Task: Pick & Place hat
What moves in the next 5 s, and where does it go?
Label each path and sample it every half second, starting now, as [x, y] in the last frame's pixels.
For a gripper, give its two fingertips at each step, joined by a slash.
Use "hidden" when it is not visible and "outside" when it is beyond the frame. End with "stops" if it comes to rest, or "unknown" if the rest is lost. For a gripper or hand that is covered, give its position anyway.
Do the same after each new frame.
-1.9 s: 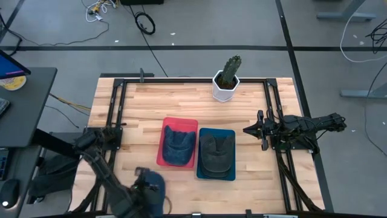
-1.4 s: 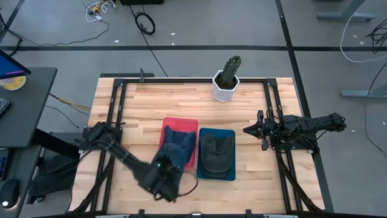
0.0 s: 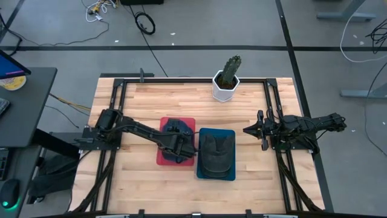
robot's left gripper: [175, 131]/[175, 132] [175, 130]/[174, 137] [172, 141]/[174, 149] [174, 149]/[175, 158] [182, 165]/[179, 174] [169, 148]/[167, 157] [160, 144]/[156, 152] [157, 138]/[153, 147] [152, 132]/[148, 140] [147, 128]/[144, 137] [149, 129]/[147, 138]

